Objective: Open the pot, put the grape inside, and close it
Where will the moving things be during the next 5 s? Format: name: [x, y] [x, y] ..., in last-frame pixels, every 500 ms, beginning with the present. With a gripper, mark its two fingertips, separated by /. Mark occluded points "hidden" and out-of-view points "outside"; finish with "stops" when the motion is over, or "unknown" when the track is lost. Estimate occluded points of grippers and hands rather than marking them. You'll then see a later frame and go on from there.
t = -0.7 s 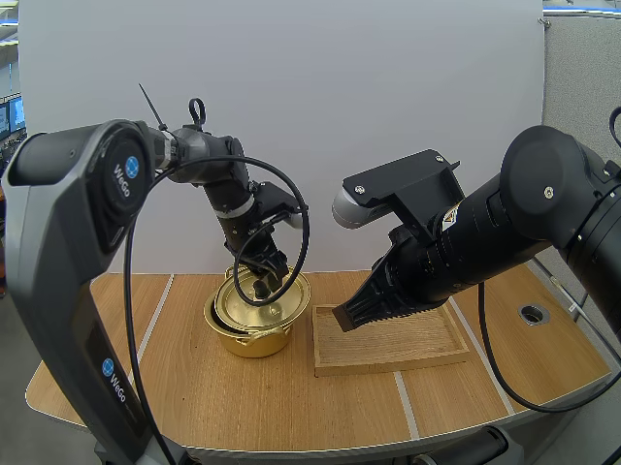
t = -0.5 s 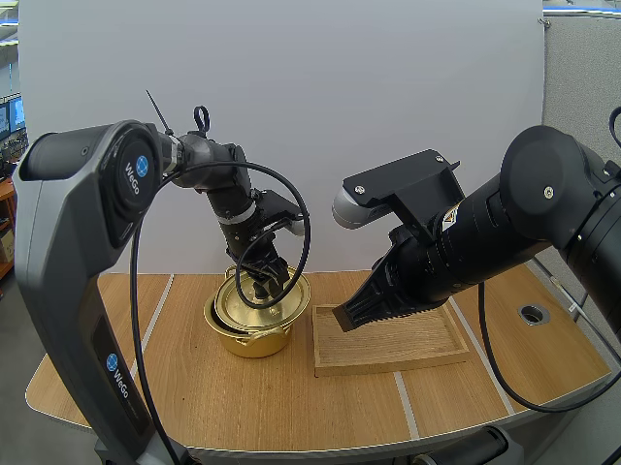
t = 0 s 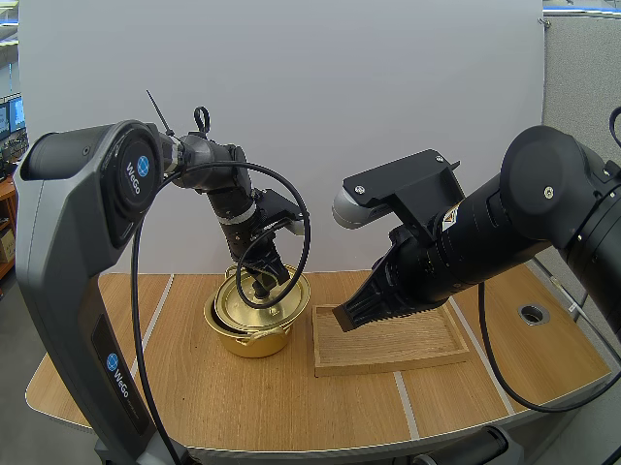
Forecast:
left gripper: [261, 284]/[269, 289] [259, 285]/[268, 289] [257, 285]/[265, 289] [253, 283]/[262, 287] [253, 285]/[262, 290] [250, 289]/[264, 300] [247, 264]/[264, 276] [248, 267]/[265, 279] [250, 283]/[264, 294] [249, 285]/[259, 292] [250, 285]/[257, 290]

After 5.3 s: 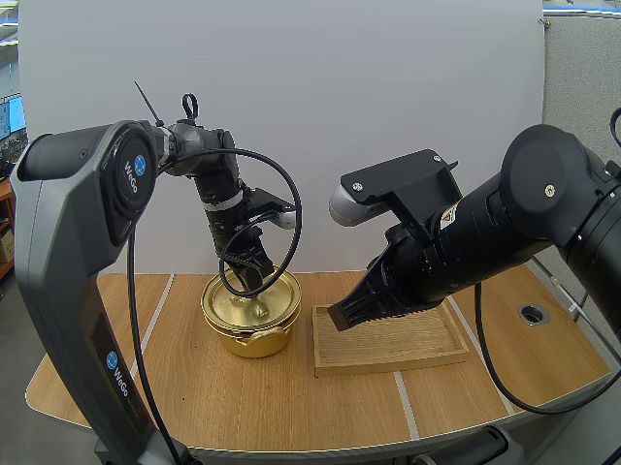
left gripper: [247, 283]/[254, 289] [248, 290]/[256, 295] [246, 286]/[268, 302] [235, 220]/[257, 235] [190, 146]/[223, 145] [115, 145]/[173, 168] [127, 187]/[188, 217] [140, 228]/[203, 266] [153, 269]/[218, 316] [170, 283]/[230, 346] [178, 307]/[238, 368]
right gripper: [376, 270]/[336, 318] [376, 270]/[336, 318] [376, 270]/[336, 318] [376, 270]/[336, 318] [376, 270]/[335, 318] [382, 264]/[338, 315] [400, 259]/[351, 308] [419, 253]/[365, 302] [437, 248]/[378, 295] [431, 292]/[372, 350] [423, 324]/[364, 382]

